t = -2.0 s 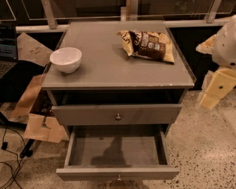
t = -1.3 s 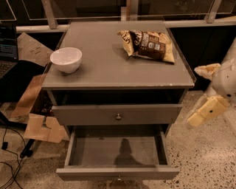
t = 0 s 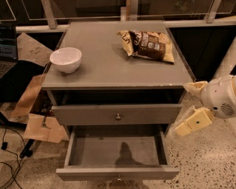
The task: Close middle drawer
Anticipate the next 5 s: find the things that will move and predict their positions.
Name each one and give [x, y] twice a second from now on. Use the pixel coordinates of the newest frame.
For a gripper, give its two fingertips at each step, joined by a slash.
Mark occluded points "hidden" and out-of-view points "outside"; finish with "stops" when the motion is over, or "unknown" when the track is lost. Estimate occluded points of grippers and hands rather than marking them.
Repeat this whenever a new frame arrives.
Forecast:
robot gripper: [184, 86]/[174, 134] [177, 103]/[161, 151] [171, 121]/[154, 167] [172, 133]/[153, 174] [168, 141]/[153, 171] [162, 148]/[154, 162] [158, 153]/[157, 155] [156, 158]/[155, 160] [154, 163]/[154, 166] [153, 169]/[152, 171] [152, 175]/[151, 177]

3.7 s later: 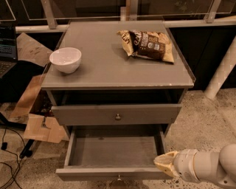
gray wooden drawer with metal knob: [118, 154] [118, 154] [118, 154] [118, 154] [118, 154] [118, 154] [118, 154] [118, 150] [118, 147] [118, 143] [118, 140]
robot gripper: [155, 159]/[155, 162] [154, 165]/[153, 167] [152, 171]/[152, 173] [152, 176]/[151, 178] [152, 177]/[152, 179] [152, 176]/[152, 178] [152, 175]/[151, 177] [150, 169]/[150, 171] [148, 165]/[148, 167] [146, 160]/[145, 162] [143, 156]/[143, 158]

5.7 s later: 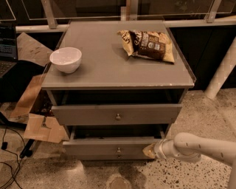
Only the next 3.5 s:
gray wooden drawer with metal knob: [118, 137] [118, 135] [118, 133] stops
robot gripper: [144, 149]/[143, 151] [145, 147]/[144, 148] [143, 143]/[143, 145] [143, 140]/[142, 141] [145, 142]/[145, 144] [148, 144]/[146, 147] [155, 145]/[143, 154] [163, 141]/[139, 159]

